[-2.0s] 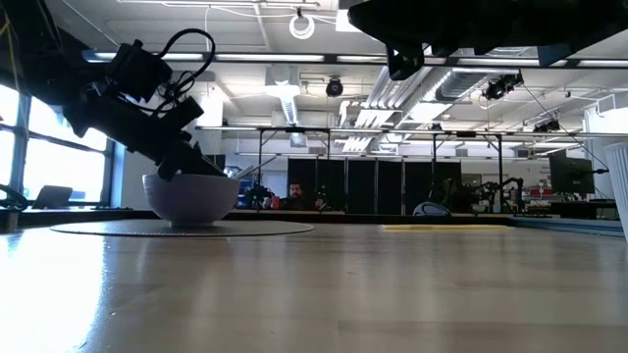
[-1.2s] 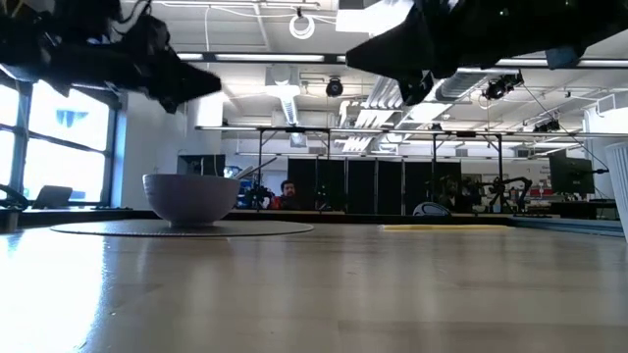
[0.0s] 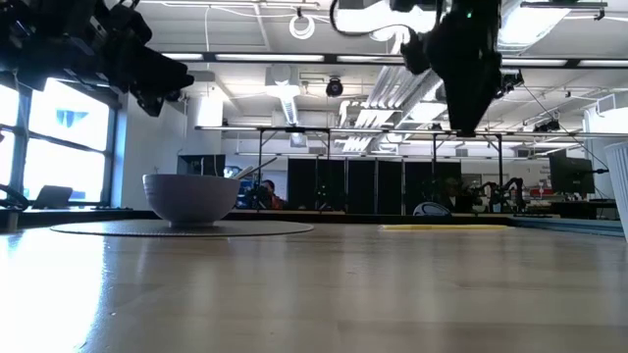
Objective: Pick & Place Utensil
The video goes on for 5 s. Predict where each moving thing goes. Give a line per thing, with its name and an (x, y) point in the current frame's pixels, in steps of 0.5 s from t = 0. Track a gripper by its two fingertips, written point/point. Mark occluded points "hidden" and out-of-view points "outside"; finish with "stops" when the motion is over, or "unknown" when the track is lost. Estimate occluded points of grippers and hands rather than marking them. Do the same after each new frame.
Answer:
white ribbed paper cup: (623, 188) (623, 188) (624, 188) (626, 188) (598, 181) (477, 169) (474, 180) (471, 182) (473, 160) (554, 153) hidden
robot's left gripper: (192, 80)/(187, 71) (188, 83)/(181, 73) (185, 88)/(179, 78) stops
robot's right gripper: (456, 133)/(466, 139) (554, 182)/(551, 174) (617, 193)/(600, 182) outside outside (470, 174)/(506, 175) (455, 177)/(508, 190) (449, 187)/(507, 202) (452, 166)/(504, 184) (587, 104)/outside outside

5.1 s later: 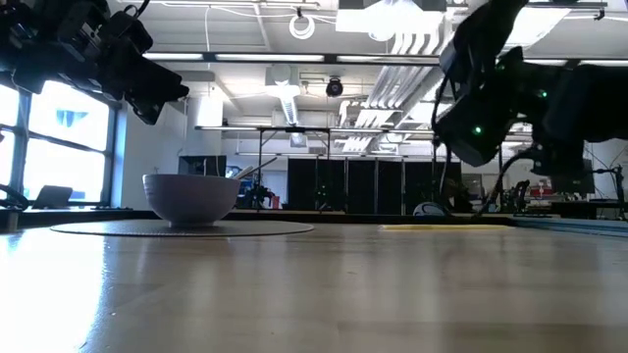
white ribbed paper cup: hidden (622, 199) (612, 188) (488, 138) (402, 126) (365, 133) (379, 148) (394, 164) (396, 172) (394, 175) (387, 176)
robot's left gripper: (187, 91)/(180, 82) (187, 91)/(180, 81) (187, 91)/(180, 81) (167, 70)/(154, 58) (157, 68)/(138, 61) (193, 94)/(181, 105) (209, 104)/(199, 120) (211, 102)/(202, 119) (210, 102)/(202, 119) (206, 101)/(195, 118) (205, 103)/(194, 120)
robot's right gripper: outside outside outside (476, 132)/(535, 160) (339, 101)/(392, 147) (319, 120)/(368, 159) (346, 143)/(404, 164) (364, 163)/(416, 170) (365, 176)/(416, 185) (361, 175)/(414, 186) (354, 177)/(403, 191)

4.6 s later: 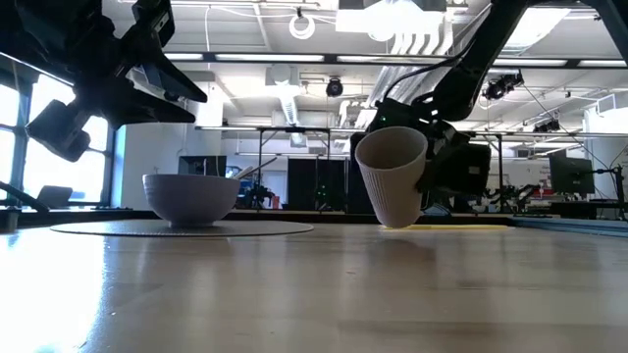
white ribbed paper cup: (392, 176) (385, 176) (383, 172) (394, 162) (416, 155) (429, 162) (431, 173) (426, 176) (423, 178) (420, 180) (417, 181)
robot's right gripper: (360, 176)/(413, 186) (354, 176)/(403, 191) (350, 169)/(398, 188) (356, 161)/(407, 178) (380, 139)/(445, 137) (392, 153)/(463, 148) (394, 175)/(466, 168) (393, 185)/(464, 178) (389, 189)/(460, 184) (388, 193)/(459, 187) (388, 195)/(459, 190)

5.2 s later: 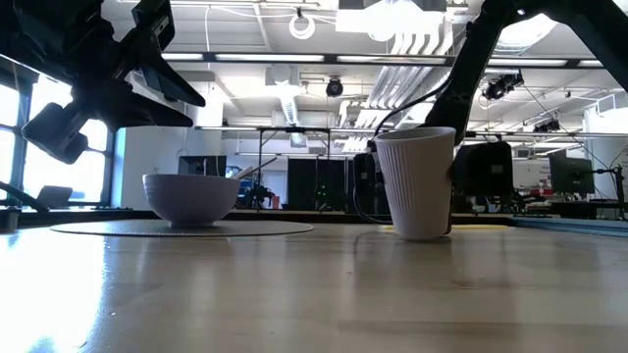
robot's right gripper: (388, 195)/(459, 190) (388, 200)/(458, 193) (388, 203)/(458, 194) (383, 203)/(460, 196) (380, 202)/(454, 194) (377, 200)/(448, 197) (377, 197)/(446, 199) (379, 197)/(446, 198) (394, 168)/(456, 168) (394, 115)/(450, 135) (415, 86)/(467, 130)

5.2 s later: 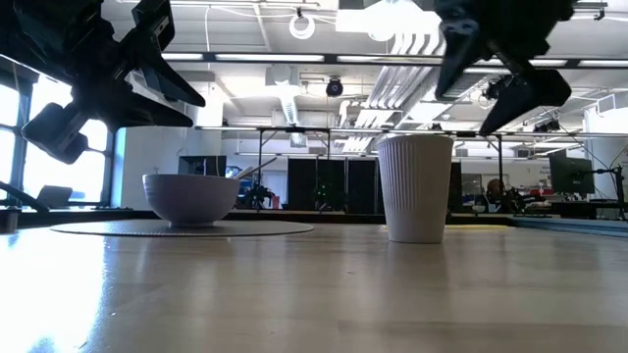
white ribbed paper cup: (416, 187) (416, 187) (416, 187) (416, 187) (416, 187) (412, 187) (388, 186) (338, 181) (304, 179) (303, 179) (309, 181)
robot's right gripper: (437, 99)/(478, 136) (460, 108)/(483, 128) (488, 174)/(489, 190) (470, 208)/(467, 207) (435, 214)/(430, 210) (400, 204)/(397, 203) (367, 176)/(373, 183) (298, 155)/(318, 159) (279, 173)/(302, 172) (286, 175)/(300, 179) (285, 171)/(290, 179)

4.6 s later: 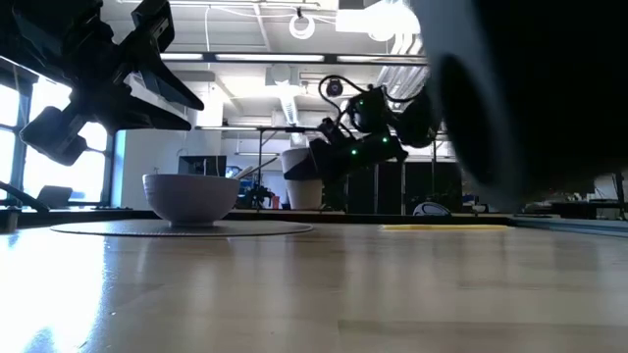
white ribbed paper cup: (303, 178) (311, 183) (314, 186) (325, 184) (327, 171) (325, 168) (287, 169) (246, 171) (237, 176) (228, 181) (225, 182)
robot's left gripper: (202, 109)/(191, 126) (202, 109)/(191, 126) (202, 109)/(191, 126) (208, 101)/(198, 118) (211, 101)/(203, 118) (187, 87)/(169, 101) (208, 50)/(198, 35) (144, 53)/(118, 28) (145, 110)/(125, 93) (160, 168)/(134, 152) (180, 179)/(178, 178)
robot's right gripper: (284, 174)/(294, 178) (289, 175)/(295, 181) (298, 186)/(305, 188) (300, 180)/(305, 183) (308, 168)/(313, 170) (302, 166)/(309, 167) (268, 163)/(279, 165) (204, 179)/(219, 179) (192, 179)/(213, 185) (225, 181)/(236, 181) (267, 207)/(269, 203)

